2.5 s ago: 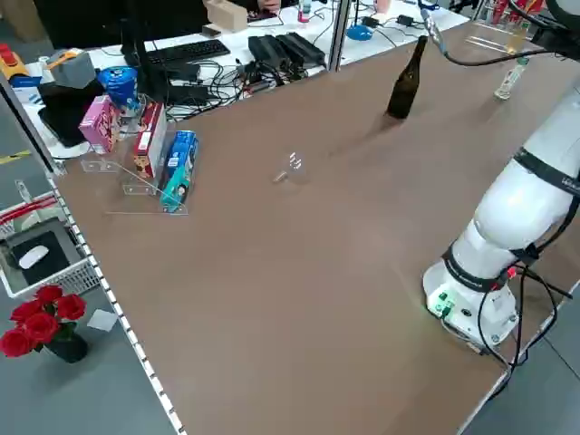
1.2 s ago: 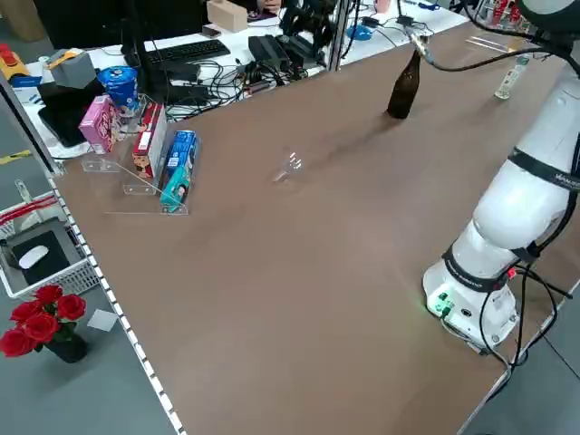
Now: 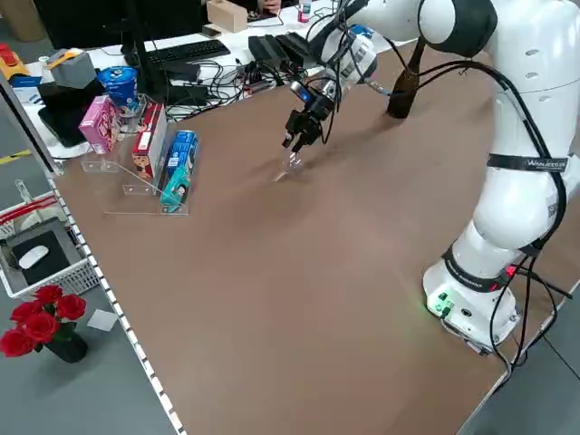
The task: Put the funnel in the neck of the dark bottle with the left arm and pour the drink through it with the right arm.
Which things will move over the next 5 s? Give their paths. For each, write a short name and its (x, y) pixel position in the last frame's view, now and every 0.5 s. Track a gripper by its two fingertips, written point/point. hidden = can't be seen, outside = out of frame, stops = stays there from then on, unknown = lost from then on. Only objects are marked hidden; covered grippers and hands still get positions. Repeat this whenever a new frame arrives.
clear plastic funnel: (291, 169) (295, 139) (299, 110) (348, 60) (380, 33) (402, 21) (423, 10) (428, 10) (429, 14) stops
left gripper: (285, 147)/(295, 152) (290, 120)/(297, 124) (296, 93)/(300, 96) (342, 45)/(346, 48) outside outside outside outside outside (418, 14)/(421, 16) (420, 19)/(424, 21)
right gripper: (531, 39)/(553, 53) (531, 39)/(553, 53) (531, 39)/(553, 53) (526, 42)/(548, 55) (520, 46)/(542, 58) (513, 50)/(536, 62) (507, 54)/(530, 65) (504, 57)/(528, 70) (503, 61)/(526, 74) (501, 65)/(524, 78) (501, 68)/(523, 80)

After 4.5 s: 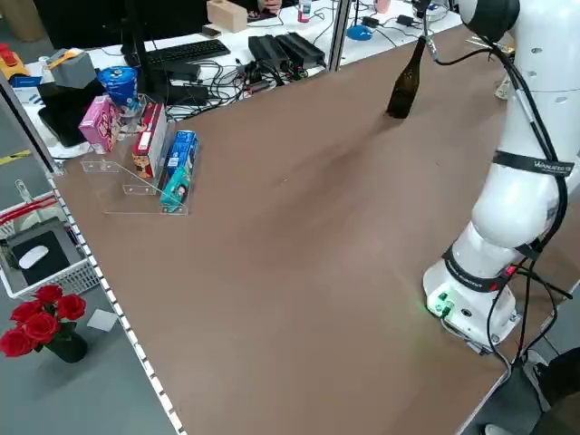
left gripper: (418, 14)/(421, 16) (420, 19)/(424, 21) (422, 18)/(426, 20) (423, 14)/(427, 16) (423, 14)/(427, 16) (423, 14)/(426, 16) (422, 14)/(425, 16) (420, 15)/(424, 16) (417, 16)/(421, 18) (414, 18)/(419, 20) (385, 10)/(399, 19)

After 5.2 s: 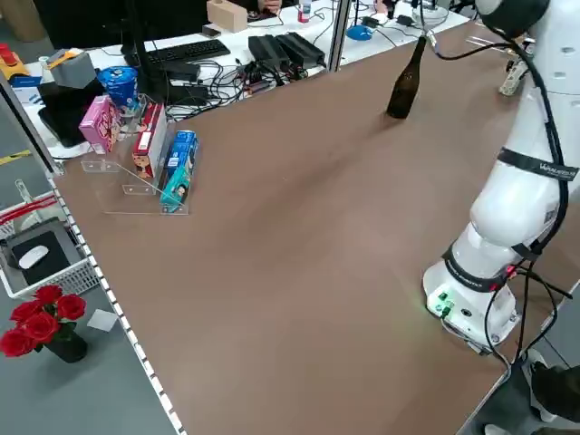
left gripper: (373, 7)/(391, 18) (367, 27)/(382, 37) (360, 47)/(374, 57) (377, 50)/(392, 57) (404, 45)/(421, 49) (405, 53)/(421, 54) (406, 61)/(422, 59) (407, 65)/(422, 62) stops

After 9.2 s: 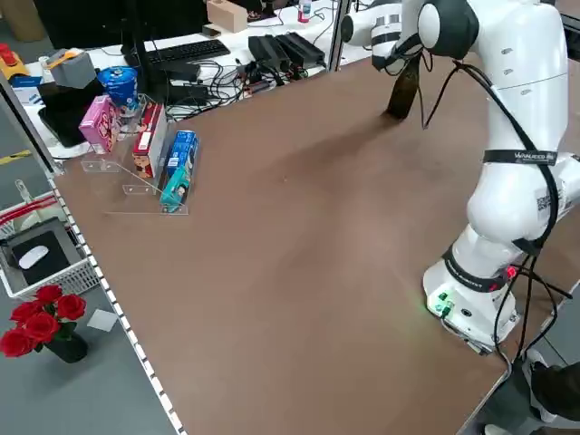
left gripper: (406, 65)/(420, 62) (406, 65)/(420, 62) (406, 65)/(420, 62) (404, 61)/(420, 65) (398, 56)/(417, 69) (383, 53)/(401, 68) (364, 53)/(383, 69) (340, 57)/(361, 73) (315, 61)/(339, 76) (303, 57)/(325, 71) (308, 39)/(323, 53)

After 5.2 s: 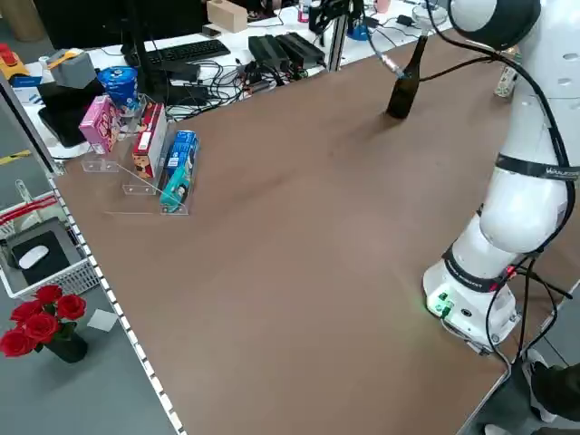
right gripper: (505, 69)/(519, 77) (502, 72)/(521, 80) (500, 74)/(522, 82) (508, 68)/(530, 78) (524, 57)/(543, 68) (529, 49)/(549, 61) (532, 42)/(553, 55) stops

